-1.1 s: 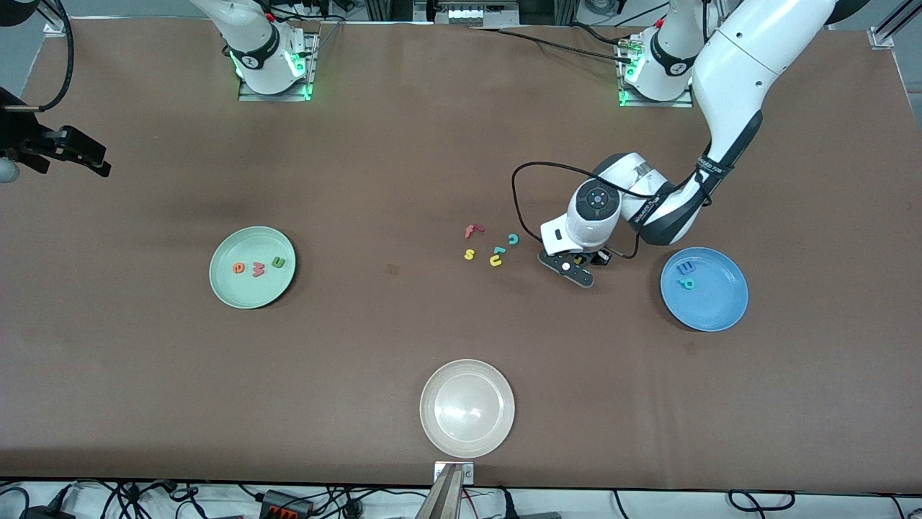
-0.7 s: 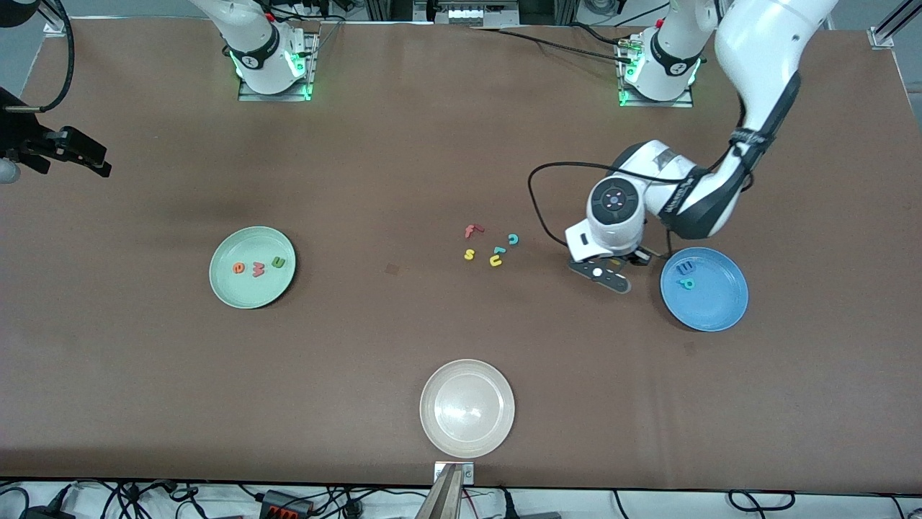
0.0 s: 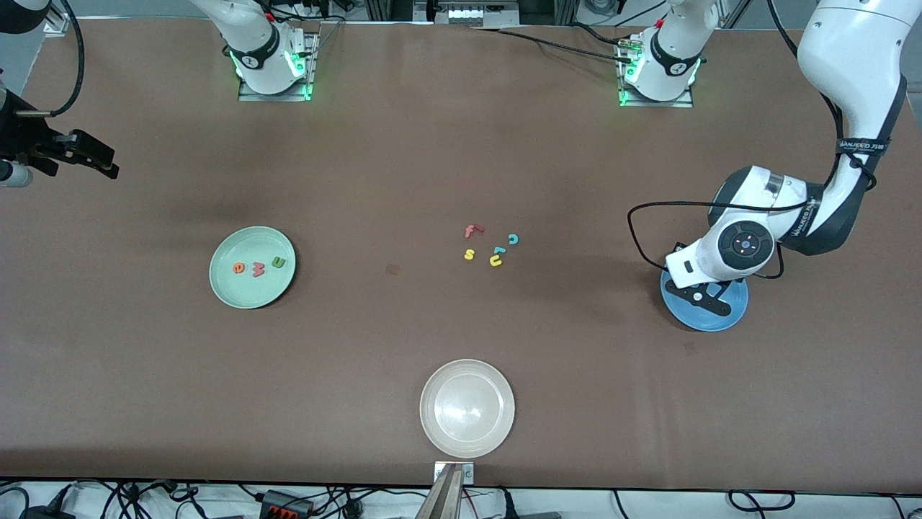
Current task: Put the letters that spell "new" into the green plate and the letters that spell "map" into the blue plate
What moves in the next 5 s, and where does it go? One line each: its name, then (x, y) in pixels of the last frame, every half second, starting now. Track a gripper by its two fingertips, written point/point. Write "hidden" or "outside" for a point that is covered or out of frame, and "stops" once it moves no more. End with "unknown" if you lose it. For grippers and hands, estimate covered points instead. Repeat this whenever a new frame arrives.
robot's left gripper: (690, 261)/(710, 270) (674, 260)/(715, 276) (700, 251)/(748, 265) (745, 223)/(799, 231) (757, 188)/(814, 193) (746, 184)/(801, 190) stops
robot's right gripper: (59, 171)/(114, 174) (60, 171)/(115, 174) (61, 171)/(115, 174) (48, 169)/(104, 172) (38, 164)/(95, 170) (37, 155)/(92, 162) (7, 153)/(68, 160) outside/(50, 174) outside/(48, 179) outside/(48, 181) outside/(53, 186)

